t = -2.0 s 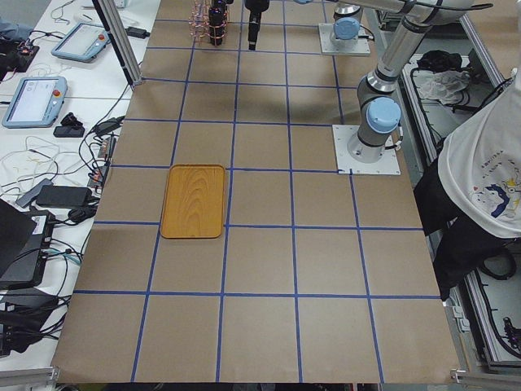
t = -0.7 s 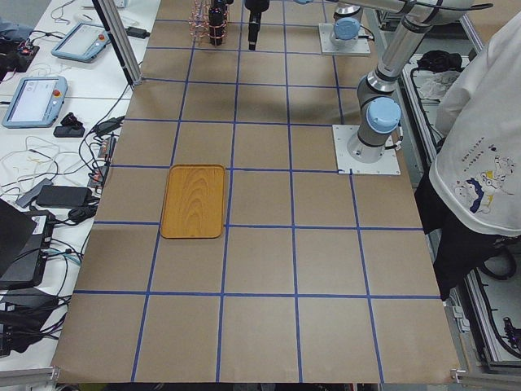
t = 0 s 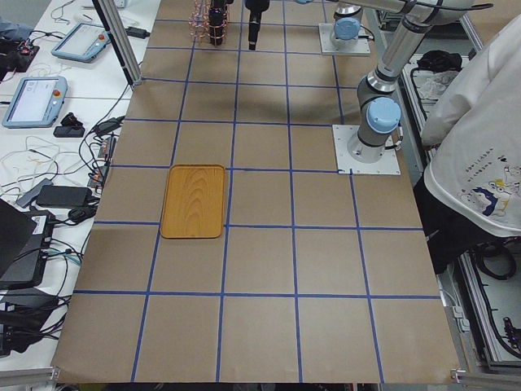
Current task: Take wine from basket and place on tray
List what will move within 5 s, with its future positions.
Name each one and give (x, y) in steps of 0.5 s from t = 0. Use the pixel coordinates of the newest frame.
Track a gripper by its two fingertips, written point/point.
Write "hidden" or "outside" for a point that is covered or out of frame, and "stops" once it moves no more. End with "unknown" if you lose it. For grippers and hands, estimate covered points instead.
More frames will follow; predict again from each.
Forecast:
dark wine bottle: (218, 11) (219, 6) (227, 2) (233, 3) (238, 5) (242, 12) (242, 37) (248, 55) (256, 71) (260, 80) (262, 80)
copper wire basket: (208, 20) (208, 20) (217, 22) stops
robot's left gripper: (252, 50)/(255, 34) (252, 50)/(255, 34) (252, 50)/(255, 34) (252, 50)/(255, 34) (252, 50)/(255, 34) (251, 53)/(254, 37) (249, 65)/(251, 48) (246, 72)/(247, 55) (245, 77)/(245, 59) stops
robot's right gripper: outside outside outside outside outside outside (235, 11)/(236, 7) (242, 42)/(244, 38) (251, 58)/(252, 53) (253, 61)/(254, 57) (250, 60)/(254, 49)

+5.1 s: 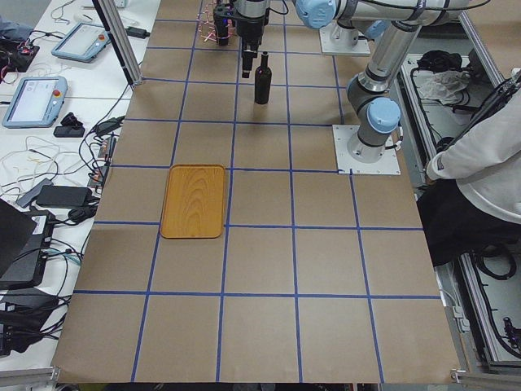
dark wine bottle: (262, 81) (262, 81) (262, 81) (262, 81) (262, 81) (262, 81) (262, 80) (260, 78) (257, 76) (252, 78) (237, 90)
robot's left gripper: (245, 78)/(245, 60) (246, 75)/(246, 57) (256, 59)/(254, 43) (271, 54)/(267, 40) (271, 60)/(267, 45) (268, 64)/(264, 49) (265, 65)/(263, 52) (265, 66)/(263, 58) (263, 64)/(263, 59) (256, 57)/(256, 52) (239, 66)/(239, 60)
robot's right gripper: (249, 58)/(254, 46) (233, 28)/(240, 18) (227, 3)/outside outside outside stops

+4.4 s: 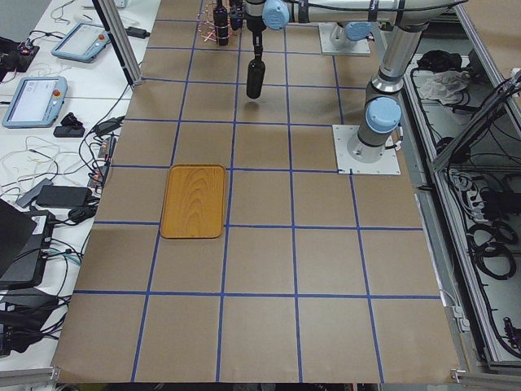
dark wine bottle: (256, 75) (240, 87) (225, 99) (212, 130) (200, 161) (189, 182) (187, 188) (187, 191) (187, 193) (187, 194) (184, 196)
robot's left gripper: (259, 59)/(259, 54) (243, 61)/(243, 55) (227, 83)/(227, 77) (215, 118)/(216, 111) (199, 147)/(201, 139) (188, 170)/(189, 162) (186, 176)/(187, 168) (186, 177)/(187, 169) (186, 178)/(187, 170) (187, 181)/(188, 173) (187, 182)/(188, 173)

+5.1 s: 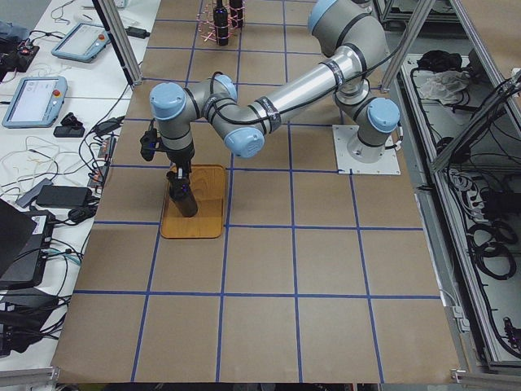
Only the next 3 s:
robot's left gripper: (187, 182)/(188, 173) (187, 185)/(189, 168) (196, 163)/(199, 145) (208, 110)/(212, 94) (225, 62)/(228, 48) (241, 44)/(243, 29) (247, 45)/(249, 30)

